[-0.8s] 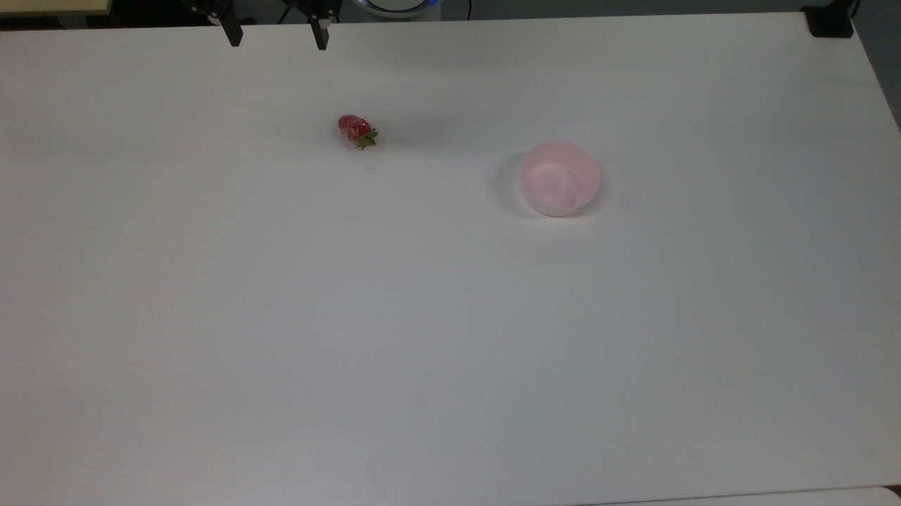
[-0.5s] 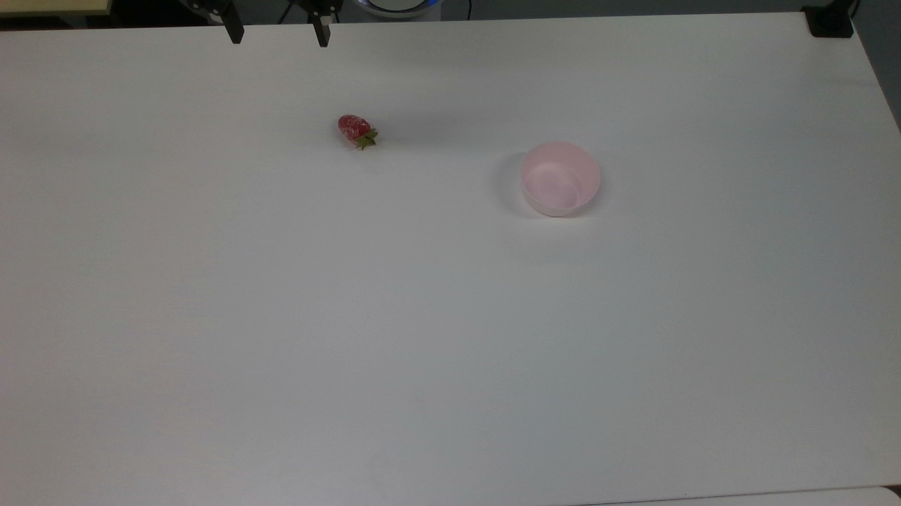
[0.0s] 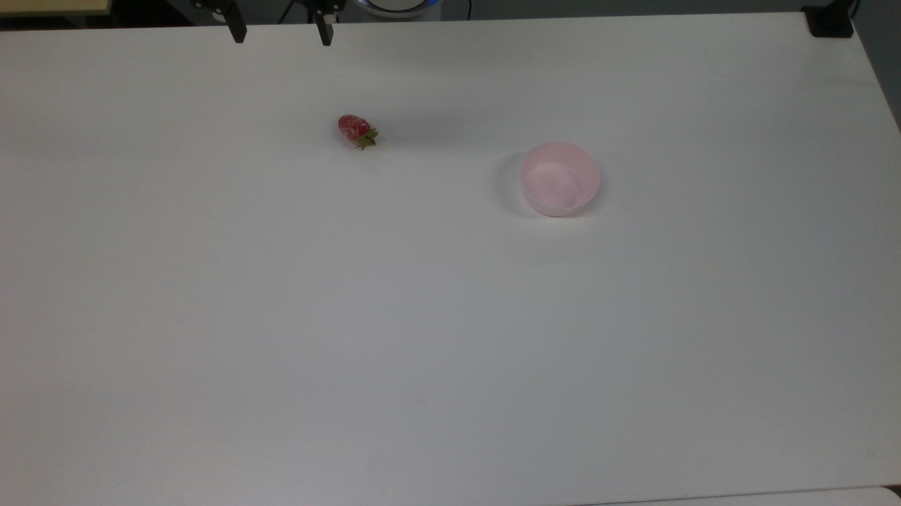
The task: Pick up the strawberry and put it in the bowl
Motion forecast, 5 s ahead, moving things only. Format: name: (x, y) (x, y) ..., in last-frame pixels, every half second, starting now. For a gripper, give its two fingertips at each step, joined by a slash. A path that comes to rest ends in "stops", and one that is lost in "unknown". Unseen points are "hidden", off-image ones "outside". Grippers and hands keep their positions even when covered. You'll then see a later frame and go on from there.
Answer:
red strawberry: (358, 131) (358, 131) (358, 131) (358, 131) (358, 131) (358, 131) (358, 131) (358, 131) (359, 131) (356, 113) (414, 95)
black two-finger gripper: (239, 42)/(327, 45) (243, 43)/(330, 46) (248, 41)/(336, 41) (253, 62)/(337, 51) (290, 117)/(360, 94) (322, 126)/(375, 99) (338, 130)/(381, 102) (347, 139)/(376, 116) (349, 141)/(371, 122) (342, 125)/(366, 106) (396, 107)/(425, 92)

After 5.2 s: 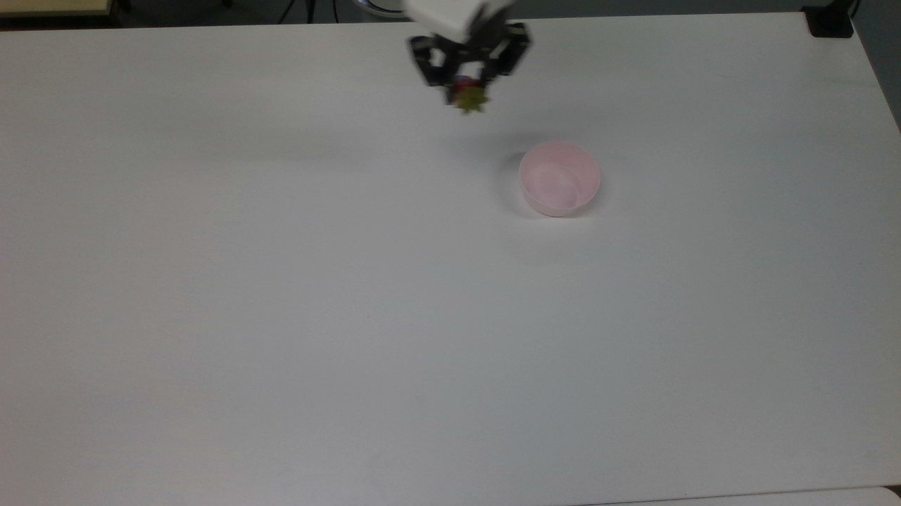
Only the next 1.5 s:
red strawberry: (467, 93) (548, 154) (559, 188) (558, 190)
black two-finger gripper: (449, 103)/(481, 93) (529, 158)/(561, 147) (529, 188)/(580, 181) (471, 116)/(544, 121)

